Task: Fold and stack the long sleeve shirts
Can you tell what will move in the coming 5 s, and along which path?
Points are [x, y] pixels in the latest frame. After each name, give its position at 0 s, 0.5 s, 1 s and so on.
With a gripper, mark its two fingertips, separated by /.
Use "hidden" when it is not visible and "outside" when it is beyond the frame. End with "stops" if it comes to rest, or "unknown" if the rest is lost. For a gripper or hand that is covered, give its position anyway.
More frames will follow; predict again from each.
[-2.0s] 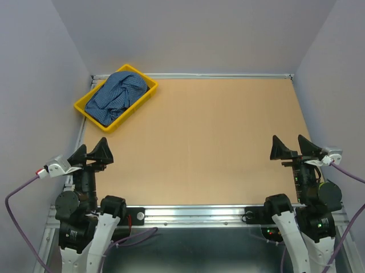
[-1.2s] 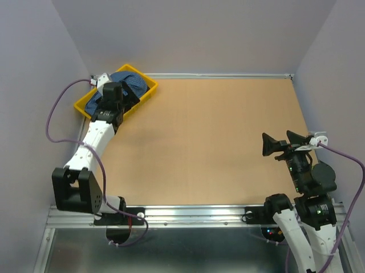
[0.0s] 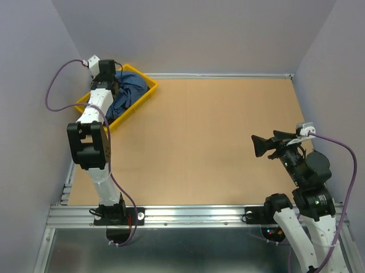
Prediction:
blue checked long sleeve shirt: [119, 96] [146, 55] [221, 71] [207, 141] [195, 151] [195, 151] [195, 151] [193, 143] [195, 132] [196, 130] [192, 129]
robot's left gripper: [113, 86]/[113, 86] [148, 14]/[148, 14] [200, 24]/[200, 24] [166, 131]/[177, 131] [137, 133]/[155, 128] [143, 141]/[159, 137] [138, 138]/[155, 135] [135, 135]/[152, 132] stops
robot's right gripper: [252, 134]/[272, 130] [257, 127]/[278, 122] [260, 126]/[283, 121] [248, 127]/[267, 121] [215, 145]/[230, 144] [201, 169]/[217, 164] [211, 178]/[214, 176] [221, 122]/[221, 122] [224, 67]/[224, 67] [213, 59]/[230, 52] [219, 106]/[237, 101]

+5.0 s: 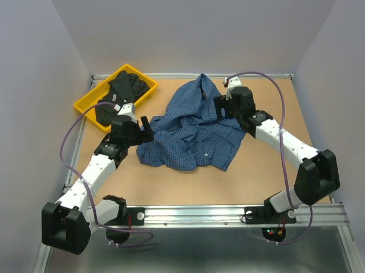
blue checked long sleeve shirt: [192, 129] [191, 129] [190, 129] [191, 128] [195, 129] [201, 133] [203, 138] [205, 143] [205, 145] stops
robot's left gripper: [136, 135]/[153, 133] [137, 136]/[153, 133] [138, 137]/[154, 134] [138, 137]/[154, 134] [137, 137]/[153, 134] [140, 138]/[156, 134] [147, 133]/[162, 128] [154, 129]/[163, 126] [159, 133]/[159, 133] [140, 142]/[140, 142] [136, 150]/[136, 150]
robot's right gripper: [219, 110]/[236, 105] [219, 138]/[232, 135] [219, 141]/[225, 140] [223, 133]/[223, 133] [234, 126]/[234, 126] [240, 137]/[241, 136] [231, 141]/[247, 141] [230, 137]/[246, 138] [229, 145]/[244, 149] [236, 140]/[248, 147] [249, 136]/[260, 147]

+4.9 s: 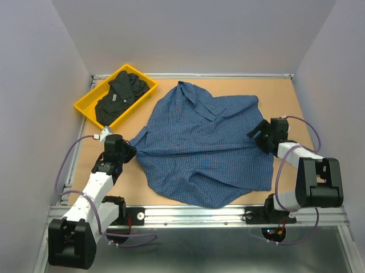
blue checked long sleeve shirt: [208, 147] [208, 147] [208, 147] [210, 146] [220, 146] [225, 146] [225, 146] [225, 146] [224, 146] [222, 147] [221, 147]
robot's left gripper: [134, 148]/[134, 148] [134, 153]/[139, 148] [131, 132]/[144, 126] [133, 130]/[146, 126] [132, 131]/[145, 127] [144, 124]/[156, 120] [157, 125]/[165, 122] [161, 125]/[167, 124] [162, 125]/[162, 125] [146, 131]/[146, 131] [136, 122]/[151, 117]
robot's right gripper: [249, 135]/[259, 145] [248, 131]/[261, 139] [236, 114]/[248, 121] [235, 113]/[246, 120] [259, 117]/[268, 128] [254, 113]/[266, 122] [241, 117]/[254, 124] [240, 122]/[251, 129] [240, 132]/[251, 141] [242, 132]/[253, 141] [243, 119]/[254, 125]

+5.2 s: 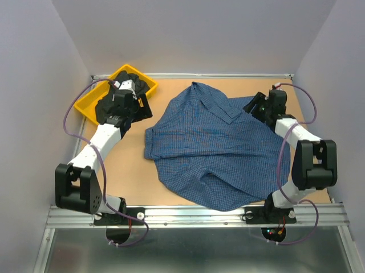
robot's left gripper: [135, 115]/[151, 111] [153, 125]/[169, 126] [177, 139]/[192, 140] [179, 149]/[193, 151] [177, 155]/[192, 156] [178, 156]/[192, 158] [171, 138]/[186, 137] [154, 131]/[165, 127] [146, 136]/[156, 132] [150, 136]/[154, 134] [150, 134]/[150, 134]
robot's right gripper: [243, 108]/[252, 114] [234, 112]/[241, 116] [234, 111]/[238, 114] [240, 99]/[240, 99] [253, 47]/[253, 47] [240, 38]/[242, 37] [232, 67]/[249, 65] [233, 95]/[247, 97] [236, 104]/[246, 107] [236, 110]/[246, 113] [249, 109]/[257, 115]

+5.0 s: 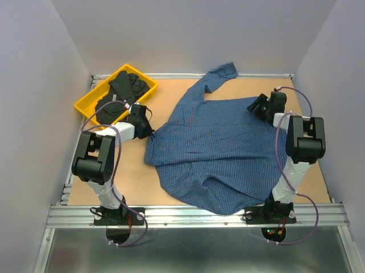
blue checked long sleeve shirt: [221, 146] [222, 146] [222, 146] [223, 146] [221, 138] [220, 131] [220, 131] [219, 132] [214, 135] [211, 136] [211, 135]
robot's left gripper: [150, 134]/[150, 134] [146, 128]/[150, 127] [153, 128]/[168, 123] [163, 149]/[177, 147] [167, 122]/[180, 119] [159, 121]/[174, 118] [155, 161]/[169, 157] [166, 157]/[167, 157] [155, 162]/[155, 162] [154, 161]/[154, 161] [158, 160]/[158, 160]
robot's right gripper: [249, 109]/[257, 115] [254, 107]/[264, 116] [251, 122]/[265, 132] [247, 142]/[262, 152] [247, 120]/[261, 131] [247, 121]/[263, 130] [234, 142]/[252, 147] [236, 146]/[253, 151] [237, 148]/[254, 154] [248, 149]/[264, 159] [257, 147]/[273, 157]

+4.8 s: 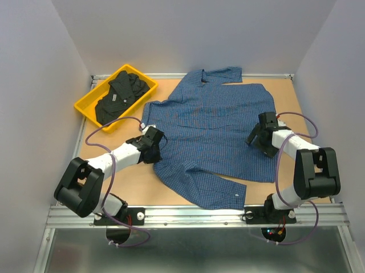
blue checked long sleeve shirt: [211, 135] [211, 135] [211, 135] [211, 133] [212, 134] [212, 134] [211, 132] [210, 130] [209, 125] stops
robot's left gripper: [156, 160]/[156, 160] [160, 157]/[160, 157] [159, 156]/[159, 156] [157, 155]/[157, 155] [158, 147]/[158, 147] [158, 148]/[158, 148] [156, 147]/[156, 147] [152, 146]/[152, 146] [151, 137]/[151, 137] [155, 135]/[155, 135] [157, 135]/[158, 134]
robot's right gripper: [252, 145]/[267, 155] [264, 155]/[278, 167] [260, 158]/[273, 171] [263, 150]/[276, 164] [266, 162]/[279, 175] [266, 171]/[276, 182] [265, 173]/[270, 179] [271, 172]/[271, 172] [277, 151]/[277, 151] [275, 138]/[275, 138] [270, 132]/[271, 133]

